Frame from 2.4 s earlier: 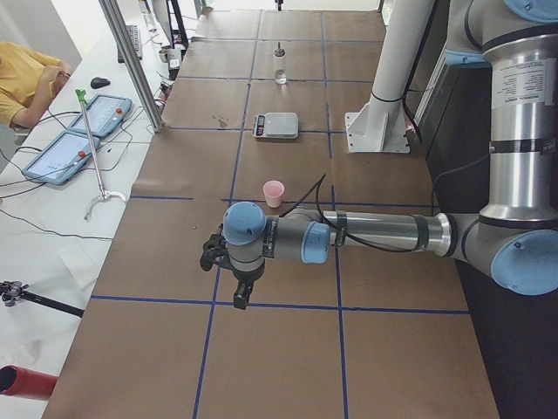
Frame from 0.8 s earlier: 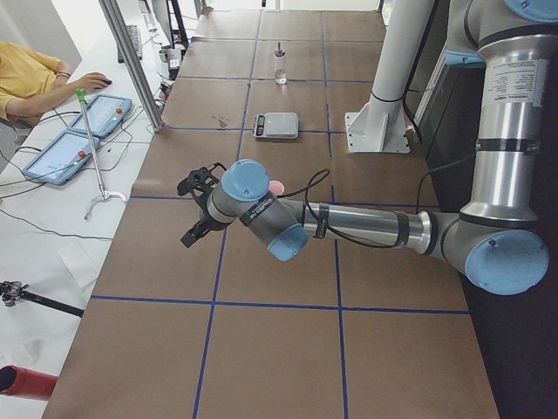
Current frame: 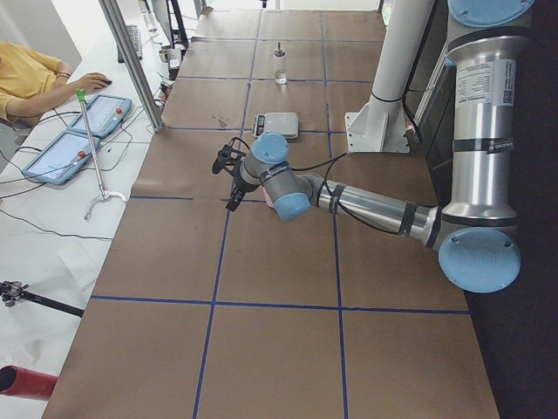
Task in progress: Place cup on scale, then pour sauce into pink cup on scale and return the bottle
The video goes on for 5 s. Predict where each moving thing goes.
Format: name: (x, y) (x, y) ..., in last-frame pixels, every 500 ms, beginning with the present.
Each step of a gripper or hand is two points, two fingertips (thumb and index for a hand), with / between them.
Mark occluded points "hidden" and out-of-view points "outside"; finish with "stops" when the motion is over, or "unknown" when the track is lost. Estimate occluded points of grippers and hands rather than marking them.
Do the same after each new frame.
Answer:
pink cup: (274, 194) (273, 194) (273, 194) (273, 194) (274, 193) (276, 167) (277, 136) (278, 115) stops
robot's left gripper: (231, 205)/(242, 183) (257, 205)/(261, 185) (267, 205)/(270, 189) (273, 204)/(275, 193) (275, 198)/(275, 197) (272, 187)/(272, 186) (269, 139)/(269, 138) (280, 114)/(280, 113) stops

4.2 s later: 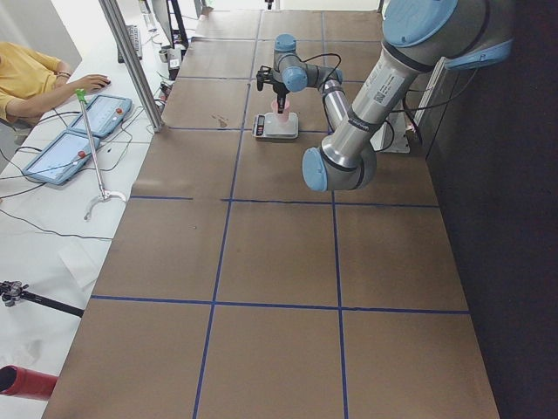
hand on the left: (101, 79)/(111, 82) (101, 78)/(110, 82) (101, 78)/(110, 82) (101, 78)/(110, 82) (78, 69)/(86, 74) (54, 60)/(61, 64) (40, 55)/(46, 59) outside outside outside outside
robot's left gripper: (281, 113)/(281, 113) (281, 114)/(281, 114) (281, 115)/(281, 115) (281, 118)/(281, 114) (270, 122)/(272, 110) (241, 147)/(247, 132) (219, 204)/(227, 185) (220, 278)/(232, 250) (236, 298)/(248, 268) (235, 295)/(247, 266) (235, 293)/(247, 263)
robot's right gripper: (270, 10)/(267, 3) (270, 10)/(266, 3) (270, 10)/(266, 3) (270, 10)/(266, 3) (269, 9)/(266, 3) (269, 9)/(266, 2) (269, 8)/(266, 2) (271, 11)/(270, 6) (282, 28)/(282, 21) (297, 46)/(296, 38) (297, 68)/(297, 59)

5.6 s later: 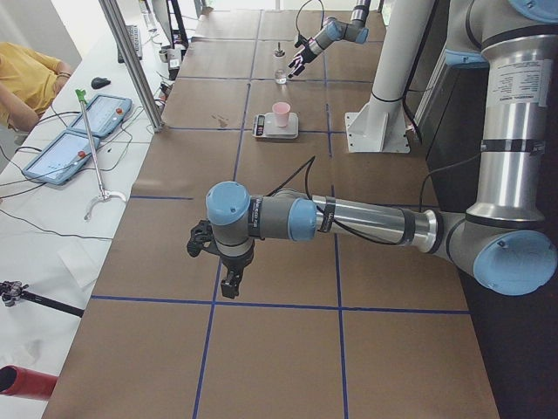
clear glass sauce bottle: (280, 66) (280, 66) (280, 66) (280, 66) (279, 66) (279, 65) (276, 60) (273, 54) (271, 52) (272, 55) (269, 60)
robot's right gripper: (291, 77)/(291, 68) (288, 76)/(288, 67) (284, 73)/(284, 64) (280, 71)/(280, 61) (278, 70)/(278, 60) (276, 68)/(276, 61) (273, 63)/(273, 56) (271, 53)/(269, 47) (269, 52)/(268, 45) (270, 57)/(268, 49) (267, 65)/(265, 55)

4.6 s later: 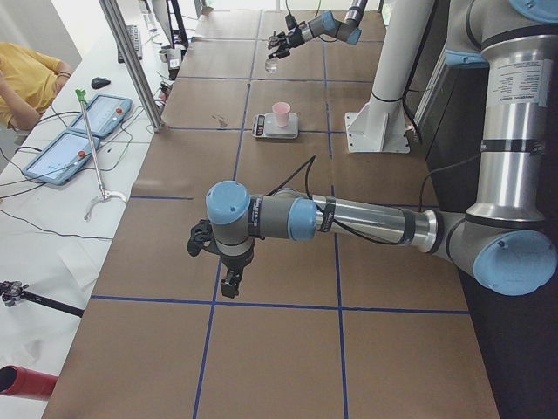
clear glass sauce bottle: (272, 56) (269, 62) (268, 65) (269, 65) (268, 67) (266, 71) (266, 71) (265, 69) stops
robot's right gripper: (270, 58)/(268, 50) (266, 67)/(264, 57) (265, 74)/(262, 61) (268, 76)/(265, 62) (266, 77)/(263, 63) (265, 81)/(262, 69) (265, 81)/(262, 69) (264, 78)/(262, 68) stops

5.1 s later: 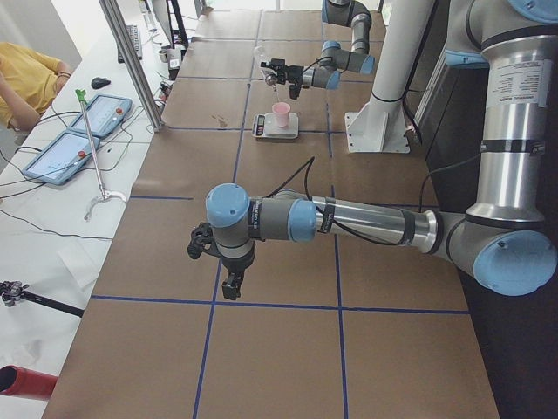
clear glass sauce bottle: (265, 66) (265, 66) (265, 66) (266, 67) (267, 67) (269, 67) (274, 68) (277, 70) (282, 67) stops
robot's right gripper: (264, 75)/(262, 67) (264, 75)/(262, 66) (264, 75)/(262, 66) (264, 74)/(262, 65) (266, 75)/(263, 64) (268, 79)/(265, 65) (273, 77)/(269, 64) (275, 74)/(273, 65) (280, 68)/(278, 60) (280, 70)/(279, 64) (279, 72)/(278, 65)

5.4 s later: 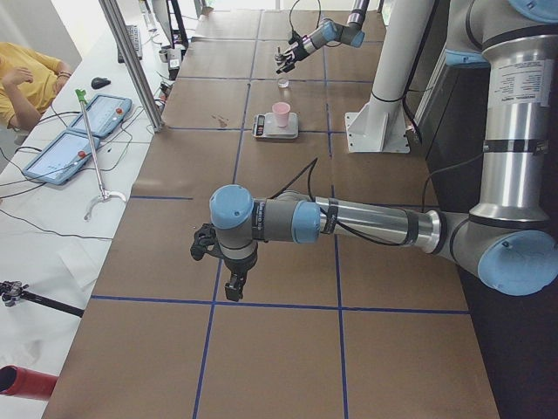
robot's right gripper: (278, 73)/(278, 66) (278, 73)/(278, 66) (279, 73)/(279, 62) (279, 73)/(279, 62) (281, 71)/(281, 60) (284, 72)/(284, 61) (291, 75)/(289, 64) (300, 70)/(298, 59) (298, 60)/(294, 50) (286, 41)/(282, 32) (272, 14)/(268, 5)

